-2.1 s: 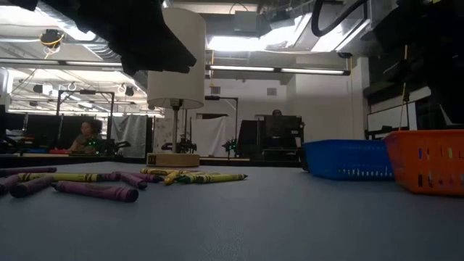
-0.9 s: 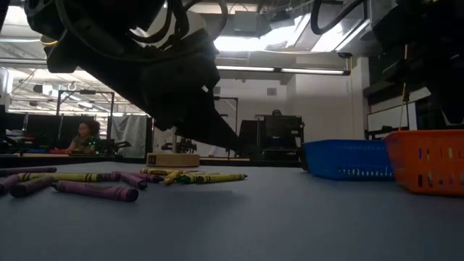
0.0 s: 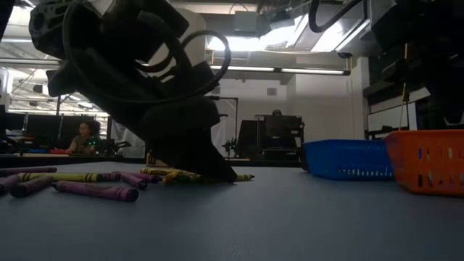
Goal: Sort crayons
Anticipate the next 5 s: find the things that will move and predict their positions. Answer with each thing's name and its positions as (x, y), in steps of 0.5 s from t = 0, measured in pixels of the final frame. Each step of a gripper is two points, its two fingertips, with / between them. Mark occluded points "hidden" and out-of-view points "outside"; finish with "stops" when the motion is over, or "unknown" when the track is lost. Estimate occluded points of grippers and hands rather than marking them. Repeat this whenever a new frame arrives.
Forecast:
yellow crayon: (228, 178) (235, 174) (243, 171) (251, 167) (284, 139) (317, 112) (337, 96) hidden hidden hidden hidden
robot's left gripper: (223, 182)/(228, 186) (225, 188)/(227, 189) (227, 188)/(228, 188) (247, 169)/(248, 169) (280, 114)/(281, 113) (328, 82)/(330, 81) (337, 110)/(339, 109) (339, 117)/(344, 115) (336, 119)/(347, 115) (315, 110)/(322, 109) (220, 121)/(221, 122)
robot's right gripper: outside outside outside/(463, 119) outside (412, 64)/(397, 68) (398, 78)/(386, 83) (373, 25)/(360, 35) (372, 22)/(359, 32) (372, 22)/(359, 32) (372, 23)/(359, 33) (374, 27)/(360, 37)

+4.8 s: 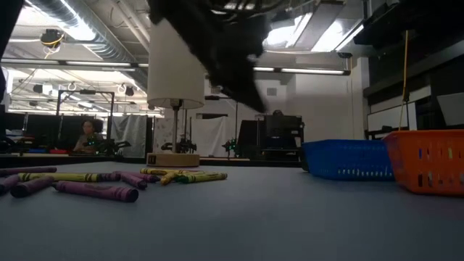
yellow crayon: (164, 172) (164, 172) (164, 172) (164, 172) (164, 172) (180, 164) (260, 110) (302, 63) (319, 88) hidden hidden
robot's left gripper: (263, 112)/(266, 112) (175, 137)/(173, 138) (144, 164)/(140, 166) (146, 176)/(144, 178) (145, 177)/(143, 178) (148, 174)/(148, 174) (250, 126)/(250, 125) (304, 62)/(304, 61) (320, 102)/(321, 102) (323, 110)/(327, 109) (317, 109)/(325, 107)

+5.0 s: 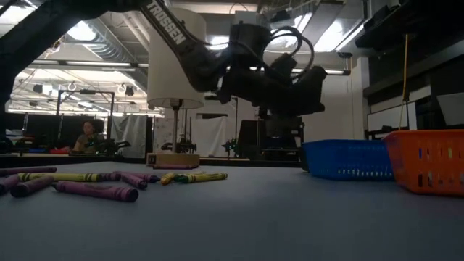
purple crayon: (174, 167) (174, 167) (174, 167) (174, 167) (174, 167) (174, 167) (175, 167) (227, 151) (291, 104) (349, 57) (398, 36)
robot's left gripper: (317, 109)/(325, 107) (257, 122)/(261, 122) (202, 146)/(204, 147) (184, 162)/(184, 163) (171, 172)/(172, 174) (173, 173)/(173, 174) (177, 174)/(177, 174) (222, 158)/(222, 158) (294, 111)/(295, 111) (358, 33)/(359, 33) (401, 23)/(402, 22)
robot's right gripper: (374, 29)/(361, 39) (376, 34)/(363, 43) (376, 34)/(363, 43) (376, 34)/(363, 43) (376, 34)/(363, 43) (376, 34)/(363, 43) (376, 34)/(363, 43) (376, 35)/(363, 43) (376, 35)/(363, 43) (375, 30)/(361, 40) outside/(350, 6)

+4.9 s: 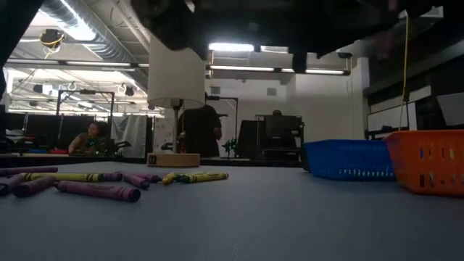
purple crayon: (388, 31) (439, 54) hidden hidden hidden hidden hidden hidden hidden hidden hidden
yellow crayon: (202, 178) (202, 178) (202, 178) (202, 178) (202, 178) (202, 178) (202, 178) (202, 178) (209, 178) (215, 178) (218, 178)
robot's left gripper: (393, 20)/(394, 19) (449, 41)/(451, 40) (429, 66)/(443, 58) (423, 66)/(443, 54) (346, 35)/(353, 27) (249, 50)/(252, 46) (154, 84)/(155, 79) (138, 100)/(140, 95) (140, 97)/(142, 92) stops
robot's right gripper: outside/(350, 8) outside/(349, 5) outside/(350, 5) outside/(349, 5) (342, 10)/(329, 19) (277, 50)/(269, 56) (236, 106)/(230, 107) (204, 146)/(199, 144) (213, 177)/(207, 173) (216, 180)/(211, 176) (215, 177)/(214, 176)

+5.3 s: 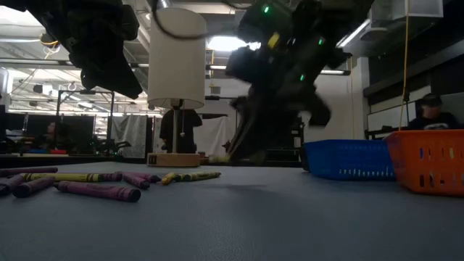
yellow crayon: (233, 159) (297, 102) (360, 112) (361, 112) (361, 112) hidden hidden hidden hidden hidden hidden
purple crayon: (26, 171) (26, 171) (26, 171) (26, 171) (26, 171) (26, 171) (26, 171) (27, 171) (42, 166) (106, 141) (188, 59)
robot's left gripper: (138, 98)/(140, 93) (138, 99)/(139, 93) (134, 102)/(136, 98) (82, 130)/(88, 127) (63, 135)/(70, 132) (43, 145)/(50, 143) (13, 172)/(20, 175) (13, 177)/(15, 178) (20, 176)/(20, 176) (103, 144)/(103, 144) (211, 48)/(211, 47)
robot's right gripper: (231, 154)/(230, 154) (295, 98)/(292, 99) (362, 109)/(360, 109) (364, 109)/(361, 109) (364, 109)/(361, 109) (369, 109)/(357, 109) (369, 109)/(357, 109) (387, 99)/(373, 100) (386, 41)/(374, 49) (348, 46)/(338, 54) (289, 36)/(283, 44)

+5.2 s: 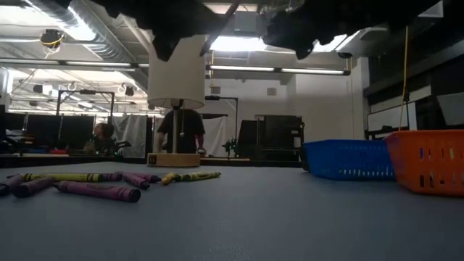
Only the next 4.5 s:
purple crayon: (220, 27) (225, 18) (227, 17) (230, 15) (233, 15) (302, 35) (402, 76) (439, 96) hidden hidden
robot's left gripper: (222, 29)/(223, 28) (230, 14)/(230, 13) (234, 10)/(234, 9) (234, 11)/(234, 10) (234, 12)/(234, 10) (227, 36)/(229, 26) (225, 42)/(226, 32) (222, 49)/(224, 38) (186, 95)/(180, 85) (116, 149)/(91, 145)
robot's right gripper: (269, 26)/(265, 35) outside/(243, 6) outside outside outside (269, 20)/(267, 23) (397, 78)/(394, 82) (437, 93)/(430, 98) (440, 90)/(425, 102) (441, 88)/(423, 103)

